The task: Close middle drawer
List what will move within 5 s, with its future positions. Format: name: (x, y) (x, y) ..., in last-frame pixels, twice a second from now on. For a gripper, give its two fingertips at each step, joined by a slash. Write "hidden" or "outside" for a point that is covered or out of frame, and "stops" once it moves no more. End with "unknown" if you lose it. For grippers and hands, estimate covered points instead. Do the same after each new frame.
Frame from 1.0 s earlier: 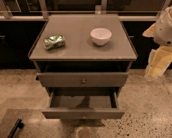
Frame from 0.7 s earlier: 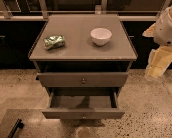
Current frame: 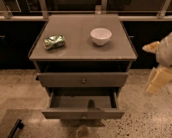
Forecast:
gray drawer with round knob: (83, 103) (83, 103) (83, 103) (83, 103) (83, 103) (83, 103) (83, 103) (83, 103) (84, 103) (84, 99) (84, 96)
robot gripper: (143, 48)/(147, 94) (129, 77)/(131, 116) (116, 97)/(114, 128) (113, 102)/(110, 120) (112, 107)/(110, 114) (112, 110)/(112, 112) (113, 114)/(113, 116) (113, 117)/(113, 119) (113, 116)/(113, 118) (113, 112)/(113, 114) (113, 107)/(113, 109)

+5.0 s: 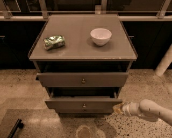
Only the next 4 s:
gray drawer with round knob: (84, 96) (84, 95) (84, 93) (84, 92) stops
robot gripper: (113, 107)/(113, 109) (112, 103)/(113, 104) (112, 100)/(112, 101) (111, 98)/(111, 100) (110, 97)/(110, 98) (112, 99)/(112, 100) (114, 104)/(114, 106) (114, 104)/(114, 106) (118, 102)/(110, 108)

